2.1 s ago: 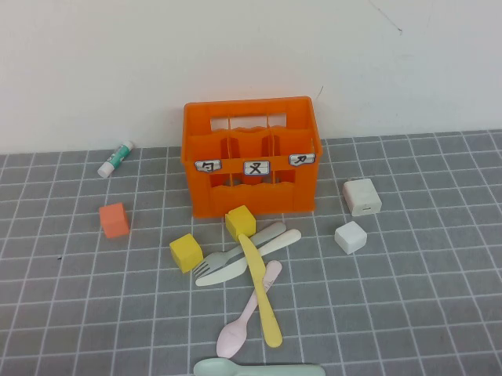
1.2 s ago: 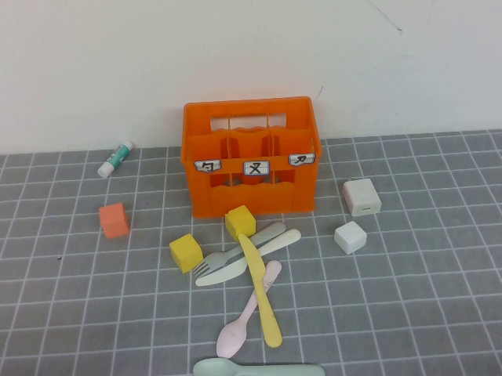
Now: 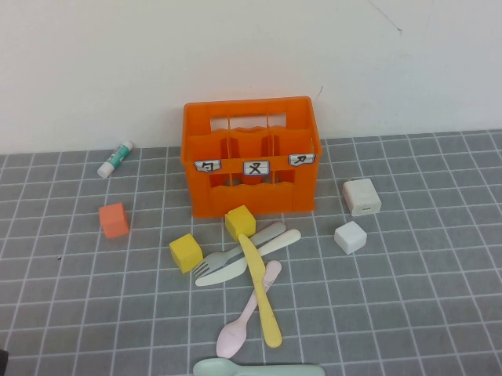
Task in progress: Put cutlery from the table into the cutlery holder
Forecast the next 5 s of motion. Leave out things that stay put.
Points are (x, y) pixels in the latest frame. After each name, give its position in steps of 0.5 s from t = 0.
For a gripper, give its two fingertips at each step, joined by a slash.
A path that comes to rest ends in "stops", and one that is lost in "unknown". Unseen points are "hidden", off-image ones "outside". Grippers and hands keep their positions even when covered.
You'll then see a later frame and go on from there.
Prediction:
robot's left gripper: outside outside outside (19, 230)/(19, 230) (103, 216)/(103, 216) (203, 264)/(219, 270) (235, 283)/(254, 283) (245, 275)/(264, 273) (243, 275)/(262, 274) (242, 286)/(261, 284) (250, 285)/(260, 284)

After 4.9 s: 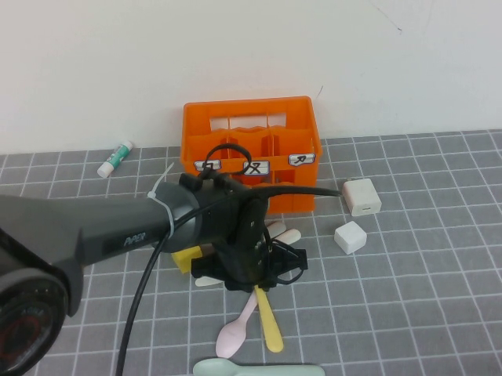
yellow plastic knife: (261, 295) (253, 278) (271, 206) (287, 113) (224, 54) (222, 70) (227, 70) (275, 44) (286, 90) (298, 128) (302, 142)
robot's left gripper: (249, 286)/(261, 285) (251, 269)/(253, 269) (274, 197)/(276, 198) (295, 112)/(297, 113) (209, 35)/(211, 35) (217, 82)/(219, 82) (222, 67)/(224, 67) (270, 42)/(272, 42) (281, 88)/(283, 89) (272, 107)/(294, 113) (277, 69)/(283, 73)

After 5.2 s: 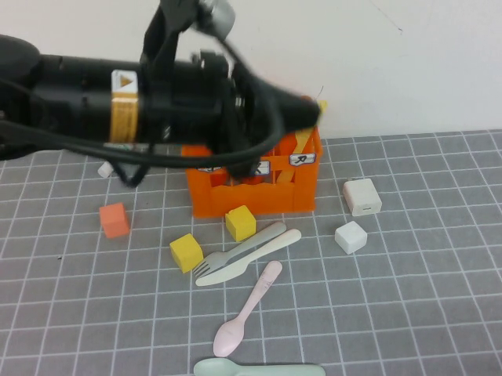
mint green spoon: (256, 371) (256, 371) (256, 371) (256, 371) (256, 371) (255, 372) (254, 372) (255, 310) (259, 158) (175, 51) (184, 63)
robot's left gripper: (311, 119)/(311, 120) (236, 74)/(236, 74) (96, 189)/(96, 189) (217, 323)/(217, 323) (277, 351)/(277, 359) (265, 368)/outside (253, 367)/outside (260, 349)/(261, 358) (252, 157)/(259, 162) (149, 44)/(158, 43) (184, 67)/(193, 66)

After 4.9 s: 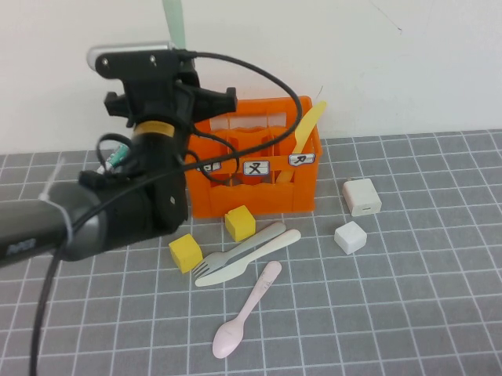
mint green spoon: (180, 53) (203, 104) (213, 143) (218, 166) stops
robot's left gripper: (178, 60)/(187, 60) (199, 103)/(207, 103) (193, 102)/(213, 101) (183, 40)/(194, 42) (127, 122)/(127, 122) (108, 205)/(108, 205) (74, 227)/(74, 228) (54, 251)/(54, 251) outside outside outside

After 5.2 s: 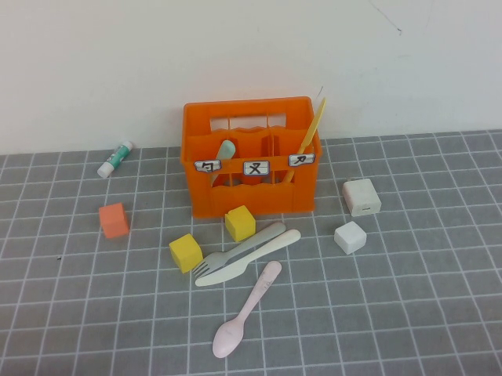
robot's right gripper: outside outside outside outside outside outside (420, 275)/(420, 275) (331, 288)/(340, 280) (266, 252)/(301, 255) (229, 273)/(262, 279) (247, 283)/(278, 286)

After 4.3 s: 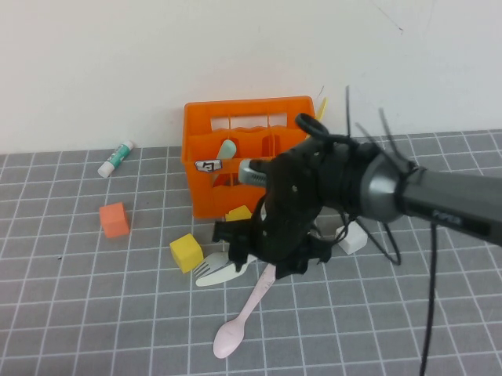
pink spoon: (245, 313) (250, 315) (256, 316) (251, 290) (229, 223) (205, 134) (196, 76) (199, 97) (205, 134) (213, 145) (220, 150)
robot's right gripper: (241, 261)/(275, 268) (250, 288)/(281, 291) (242, 287)/(273, 290) (252, 294)/(264, 294) (221, 224)/(232, 218) (200, 62)/(212, 56) (188, 34)/(200, 28) (192, 88)/(203, 82) (189, 98)/(208, 85) (234, 76)/(254, 51) (247, 238)/(236, 210)

